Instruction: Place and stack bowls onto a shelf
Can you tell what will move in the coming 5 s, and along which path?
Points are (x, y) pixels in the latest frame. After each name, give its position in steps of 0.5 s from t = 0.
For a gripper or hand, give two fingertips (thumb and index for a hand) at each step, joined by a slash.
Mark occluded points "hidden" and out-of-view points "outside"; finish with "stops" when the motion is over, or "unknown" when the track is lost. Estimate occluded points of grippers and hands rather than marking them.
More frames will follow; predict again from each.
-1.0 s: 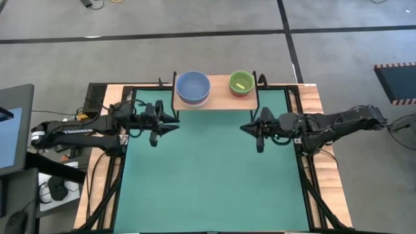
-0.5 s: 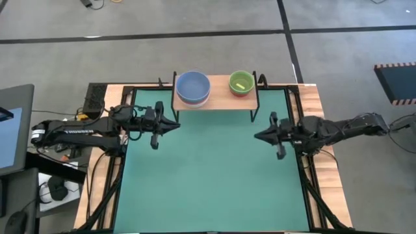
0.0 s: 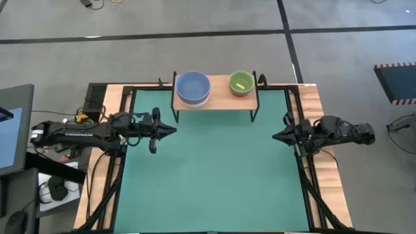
robot's left gripper: (177, 130)/(177, 130) (164, 132)/(164, 132) (164, 130)/(164, 130) (168, 129)/(168, 129) (169, 133)/(169, 133) (159, 134)/(159, 134) (163, 135)/(163, 135) (163, 140)/(163, 140) stops
robot's right gripper: (272, 138)/(272, 137) (270, 138)/(270, 137) (267, 138)/(267, 138) (267, 134)/(267, 134) (267, 134)/(266, 134) (266, 135)/(266, 135) (266, 136)/(265, 136) (261, 138)/(261, 138) stops

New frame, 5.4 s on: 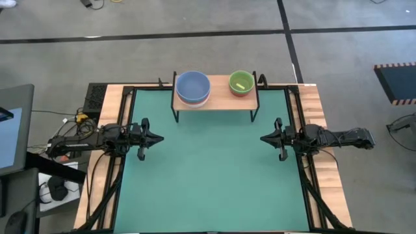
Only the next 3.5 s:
green board: hidden hidden (10, 36) (48, 37) (97, 38) (151, 37) (229, 28) (288, 23)
hand on the left: outside outside (9, 218)/(21, 214) (7, 219)/(17, 214) (3, 220)/(13, 215) (1, 221)/(10, 215) stops
hand on the right: outside outside outside outside outside (151, 2)/(150, 7) (224, 0)/(220, 3) outside

